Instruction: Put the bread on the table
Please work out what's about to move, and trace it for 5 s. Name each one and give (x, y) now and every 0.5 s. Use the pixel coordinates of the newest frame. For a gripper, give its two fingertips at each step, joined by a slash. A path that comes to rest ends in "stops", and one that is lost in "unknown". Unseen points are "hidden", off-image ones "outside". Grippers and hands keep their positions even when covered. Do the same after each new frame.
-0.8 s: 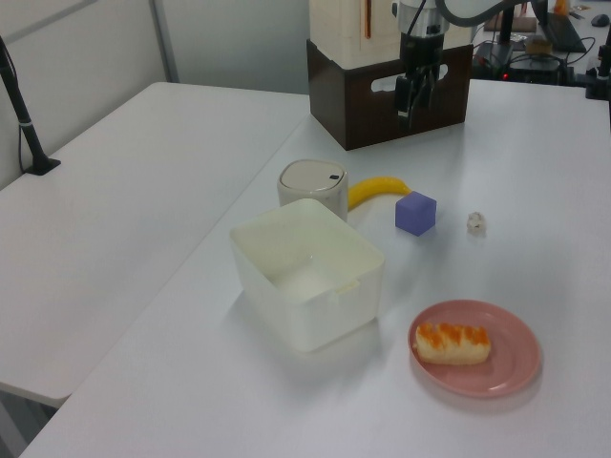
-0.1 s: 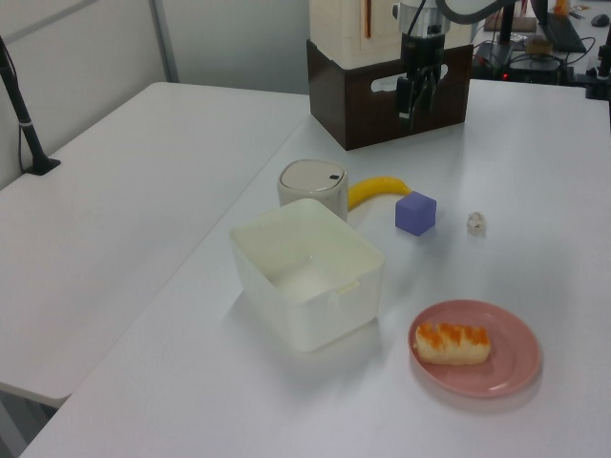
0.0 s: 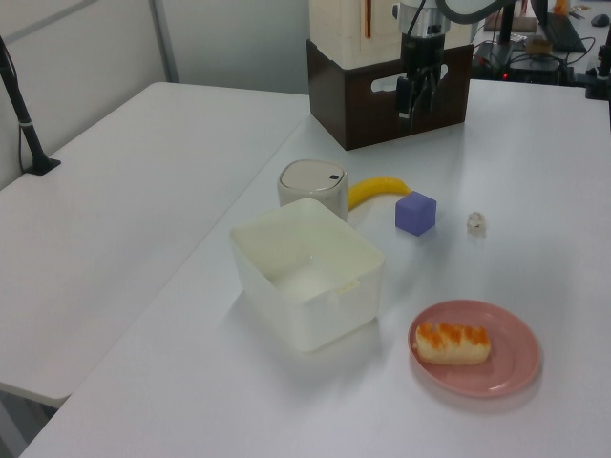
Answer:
bread with orange topping: (453, 343) (453, 343) (453, 343) (453, 343) (453, 343) (453, 343) (453, 343) (453, 344) (452, 343) (438, 281) (428, 247)
black robot gripper: (405, 129)/(427, 111) (405, 128)/(427, 111) (404, 133)/(426, 115) (405, 136)/(426, 118) (410, 166)/(422, 143) (434, 234)/(430, 204) (444, 307)/(435, 272) (447, 343)/(438, 311) (447, 361)/(440, 334) (433, 294)/(427, 272) (423, 251)/(416, 228)

